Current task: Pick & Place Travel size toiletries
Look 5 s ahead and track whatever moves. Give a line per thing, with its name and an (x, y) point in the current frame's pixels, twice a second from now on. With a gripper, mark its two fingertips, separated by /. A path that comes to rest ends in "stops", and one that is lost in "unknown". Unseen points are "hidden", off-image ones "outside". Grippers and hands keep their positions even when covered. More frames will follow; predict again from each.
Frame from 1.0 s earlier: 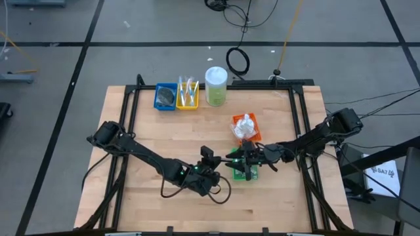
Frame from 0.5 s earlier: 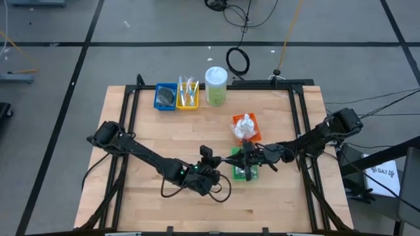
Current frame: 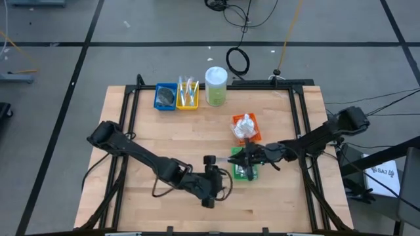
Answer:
small silver toiletry tube: (223, 159) (242, 157) stops
robot's left gripper: (227, 173)/(227, 183) (206, 157)/(209, 171) (195, 146)/(200, 158) (189, 154)/(192, 168) (172, 154)/(171, 169) (168, 139)/(168, 151) (160, 129)/(160, 140) (164, 131)/(164, 142) stops
robot's right gripper: (226, 159)/(226, 159) (250, 160)/(250, 159) (249, 164)/(250, 159) (250, 177)/(247, 167) (271, 174)/(263, 163) (280, 161)/(273, 149) (280, 150)/(275, 139) (277, 152)/(273, 140) (269, 156)/(266, 145) (266, 155)/(263, 145) (265, 156)/(263, 144)

